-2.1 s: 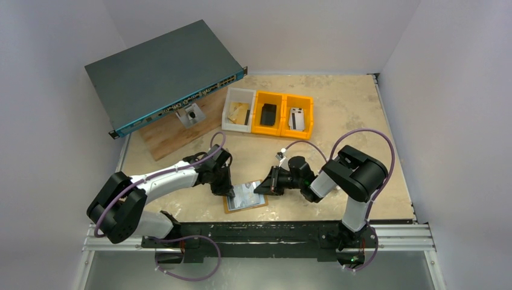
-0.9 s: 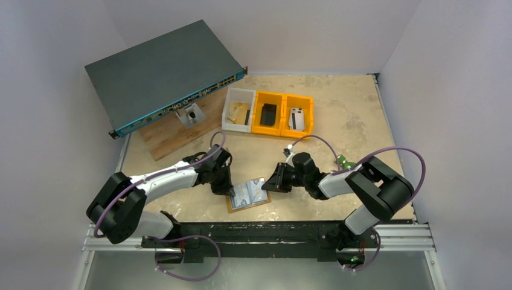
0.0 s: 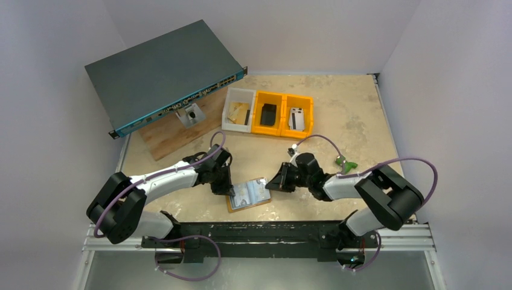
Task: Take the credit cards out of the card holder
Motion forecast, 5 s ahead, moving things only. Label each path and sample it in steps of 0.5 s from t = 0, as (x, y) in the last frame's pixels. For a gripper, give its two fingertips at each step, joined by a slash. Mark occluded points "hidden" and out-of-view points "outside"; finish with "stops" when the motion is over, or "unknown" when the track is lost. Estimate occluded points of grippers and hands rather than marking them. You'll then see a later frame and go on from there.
silver credit card: (261, 190) (267, 185) (270, 172) (288, 141) (297, 121) (297, 120) (298, 120) hidden hidden (298, 120) (298, 120)
robot's left gripper: (233, 194)/(233, 193) (233, 194)/(233, 194) (231, 188)/(232, 188) (227, 185)/(232, 185) (224, 178)/(233, 179) (225, 178)/(235, 178) (226, 177)/(236, 178) (220, 178)/(229, 177) (219, 187)/(228, 185) (218, 192)/(227, 190) (219, 193)/(228, 191)
robot's right gripper: (266, 186)/(267, 186) (272, 182)/(273, 182) (273, 168)/(274, 168) (292, 139)/(292, 140) (303, 114)/(303, 115) (304, 114)/(305, 114) (298, 109)/(307, 112) (259, 140)/(270, 140) (245, 181)/(254, 179) (244, 188)/(245, 188) (244, 189)/(245, 188)

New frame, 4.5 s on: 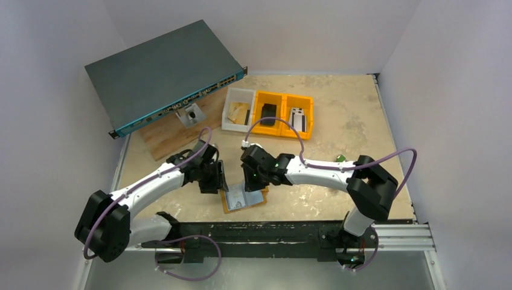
silver credit card: (235, 198) (235, 199) (234, 200) (234, 200) (235, 200) (236, 200) (237, 199) (239, 199) (241, 197) (244, 195) (245, 194)
robot's left gripper: (218, 191)/(227, 189) (219, 193)/(228, 191) (220, 193)/(228, 191) (224, 192)/(226, 192) (227, 195)/(227, 195) stops
robot's right gripper: (246, 189)/(247, 189) (243, 189)/(244, 189) (258, 192)/(263, 191) (240, 185)/(247, 183) (238, 194)/(244, 193) (240, 193)/(245, 194) (243, 193)/(247, 194) (245, 195)/(246, 196) (247, 194)/(247, 194) (251, 193)/(251, 193) (250, 191)/(252, 192)

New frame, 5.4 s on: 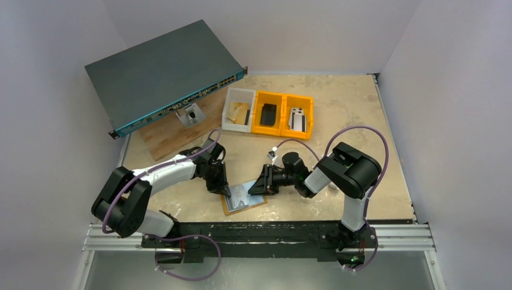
robot's right gripper: (248, 192)/(250, 193) (244, 192)/(245, 193) (244, 193)/(244, 193) (251, 191)/(251, 191) (256, 188)/(256, 188) (257, 187)/(258, 187) (250, 188)/(253, 189) (250, 188)/(252, 189) (247, 188)/(252, 189) (244, 190)/(249, 191) (243, 191)/(248, 192)

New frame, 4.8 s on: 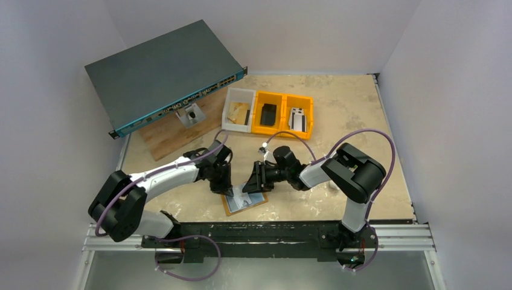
silver credit card: (242, 196) (244, 196) (247, 194) (252, 192) (254, 188) (262, 169) (284, 137) (293, 125) stops
robot's left gripper: (232, 194)/(233, 194) (233, 197)/(234, 196) (234, 196)/(235, 196) (234, 196)/(235, 196) (233, 196)/(233, 196) (227, 178)/(244, 176) (221, 175)/(242, 174) stops
robot's right gripper: (243, 191)/(248, 192) (242, 192)/(246, 192) (249, 192)/(250, 192) (253, 189)/(254, 189) (255, 184)/(255, 184) (262, 166)/(262, 166) (282, 140)/(282, 140) (304, 109)/(305, 110) (307, 116)/(308, 116) (297, 116)/(298, 117) (294, 114)/(303, 117)

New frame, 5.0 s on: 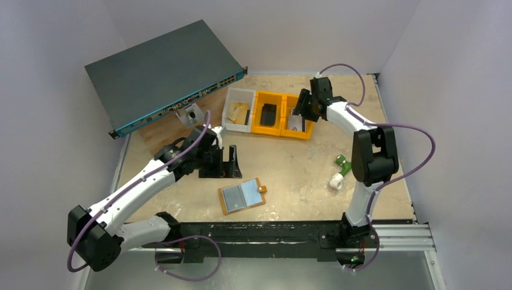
robot's left gripper: (220, 175)/(241, 175) (213, 178)/(235, 176) (202, 186)/(224, 179) (201, 191)/(221, 181) (193, 192)/(214, 181) (194, 196)/(214, 185) (202, 193)/(216, 185) (221, 194)/(223, 193) (229, 191)/(230, 191) (231, 189)/(232, 188) (238, 185)/(238, 185)
robot's right gripper: (294, 113)/(303, 117) (275, 122)/(286, 124) (243, 170)/(253, 168) (234, 201)/(244, 195) (231, 200)/(242, 194) (228, 201)/(240, 195) (233, 196)/(238, 194) (236, 195)/(238, 194) (238, 193)/(241, 192) (237, 191)/(244, 190) (242, 185)/(250, 183)

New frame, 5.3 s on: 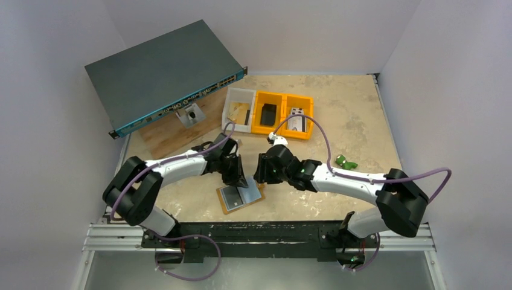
black credit card: (232, 198) (233, 198) (233, 197) (235, 197) (237, 196) (240, 195) stops
robot's left gripper: (247, 186)/(248, 186) (246, 186)/(248, 186) (223, 190)/(225, 190) (225, 194)/(225, 194) (226, 196)/(227, 195) (230, 195)/(230, 194) stops
robot's right gripper: (255, 177)/(263, 176) (257, 181)/(266, 179) (238, 189)/(246, 187) (234, 193)/(240, 192) (234, 193)/(240, 191) (237, 192)/(242, 191) (241, 191)/(245, 192) (245, 193)/(246, 193) (249, 192)/(249, 192) stops

